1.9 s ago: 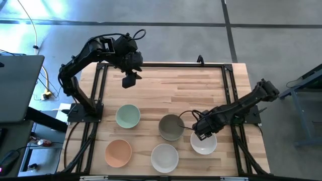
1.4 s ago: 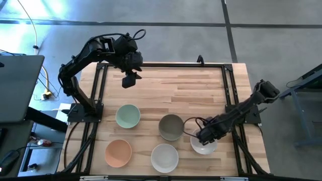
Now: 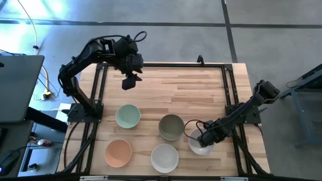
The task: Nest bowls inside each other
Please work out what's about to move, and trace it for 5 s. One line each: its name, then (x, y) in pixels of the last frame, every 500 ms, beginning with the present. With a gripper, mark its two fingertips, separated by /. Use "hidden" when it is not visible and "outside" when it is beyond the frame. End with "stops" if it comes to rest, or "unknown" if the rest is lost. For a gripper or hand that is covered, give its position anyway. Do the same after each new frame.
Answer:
white bowl: (202, 142) (201, 142) (201, 148) (199, 149) (198, 146) (195, 136) (184, 124) (174, 123) (173, 125) stops
robot's left gripper: (142, 73)/(142, 80) (142, 73)/(142, 80) (142, 73)/(142, 80) (142, 72)/(141, 79) (142, 71)/(141, 78) (140, 69)/(140, 76) (139, 65)/(139, 72) (131, 58)/(132, 65) (127, 56)/(129, 63) stops
robot's right gripper: (211, 143)/(215, 142) (212, 144)/(214, 143) (213, 144)/(213, 144) (210, 144)/(210, 144) (212, 142)/(212, 142) (208, 132)/(208, 132) (196, 120)/(196, 120) (185, 119)/(185, 119) (182, 120)/(182, 120) stops

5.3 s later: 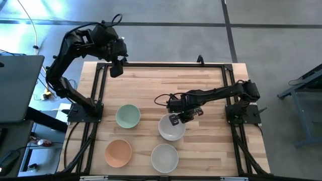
robot's left gripper: (128, 56)/(129, 64) (128, 56)/(129, 64) (128, 56)/(129, 64) (129, 57)/(129, 64) (128, 75)/(129, 81) (128, 88)/(129, 94) (129, 94)/(129, 100) (130, 99)/(131, 104) (132, 99)/(132, 105) (132, 100)/(132, 105) (133, 102)/(133, 107)
robot's right gripper: (184, 123)/(184, 123) (183, 122)/(183, 122) (180, 123)/(183, 122) (180, 122)/(184, 121) (180, 116)/(183, 114) (179, 109)/(181, 105) (178, 111)/(179, 107) (182, 111)/(184, 106) (197, 109)/(200, 104) (203, 111)/(206, 106) (204, 112)/(206, 107)

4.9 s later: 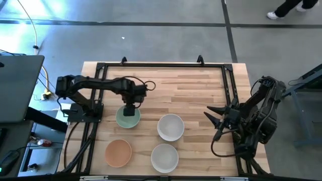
mint green bowl: (128, 116) (128, 116) (127, 118) (128, 120) (134, 118) (141, 117) (153, 120) (161, 122) (165, 123) (168, 126) (170, 126)
robot's left gripper: (133, 102)/(132, 108) (135, 101)/(135, 106) (130, 107)/(130, 111) (130, 111)/(130, 111) (134, 108)/(134, 108) (143, 104)/(143, 104) (156, 112)/(156, 112) (165, 111)/(165, 111) (166, 111)/(166, 111) (169, 115)/(169, 115) (171, 116)/(171, 116)
robot's right gripper: (204, 112)/(206, 107) (204, 112)/(206, 108) (204, 112)/(206, 108) (204, 112)/(206, 108) (204, 112)/(206, 107) (204, 112)/(206, 108) (203, 114)/(205, 109) (211, 104)/(213, 99) (218, 92)/(221, 88) stops

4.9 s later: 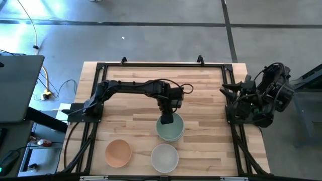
robot's left gripper: (170, 116)/(170, 116) (171, 116)/(171, 116) (169, 118)/(169, 118) (173, 110)/(173, 116) (172, 115)/(172, 115) (171, 114)/(171, 115) (174, 112)/(174, 116) (162, 107)/(162, 112) (158, 107)/(158, 114) (154, 113)/(153, 120) (145, 108)/(145, 116)
robot's right gripper: (220, 90)/(222, 86) (219, 91)/(221, 87) (219, 92)/(220, 88) (218, 92)/(220, 88) (218, 93)/(220, 89) (218, 94)/(220, 90) (218, 95)/(220, 91) (218, 97)/(219, 93) (217, 101)/(219, 97) stops

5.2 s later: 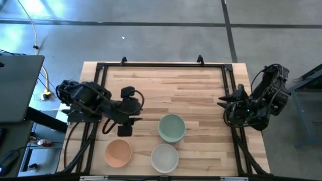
peach bowl: (118, 153) (118, 153) (118, 153) (118, 153) (118, 153) (119, 153) (121, 151) (123, 149) (128, 142) (137, 132) (148, 126)
robot's left gripper: (142, 110)/(142, 118) (127, 123)/(126, 130) (118, 131)/(117, 137) (119, 136)/(118, 143) (120, 138)/(119, 143) (120, 139)/(120, 143) (121, 140)/(121, 141) (124, 139)/(124, 139) (129, 130)/(129, 130) (138, 117)/(138, 117) (149, 114)/(149, 114)

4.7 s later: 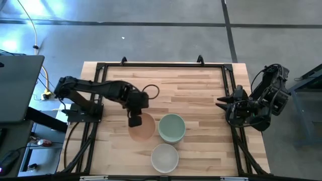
peach bowl: (142, 127) (153, 126) (160, 126) (167, 126) (170, 127) (172, 127) (172, 127) (170, 128) (168, 127) stops
robot's left gripper: (141, 114)/(141, 114) (153, 112)/(153, 112) (163, 109)/(163, 109) (168, 112)/(168, 112) (171, 114)/(171, 114) (173, 115)/(173, 115) (171, 112)/(171, 112) (169, 115)/(169, 115) (167, 113)/(167, 113) (167, 112)/(167, 113) (168, 110)/(168, 115)

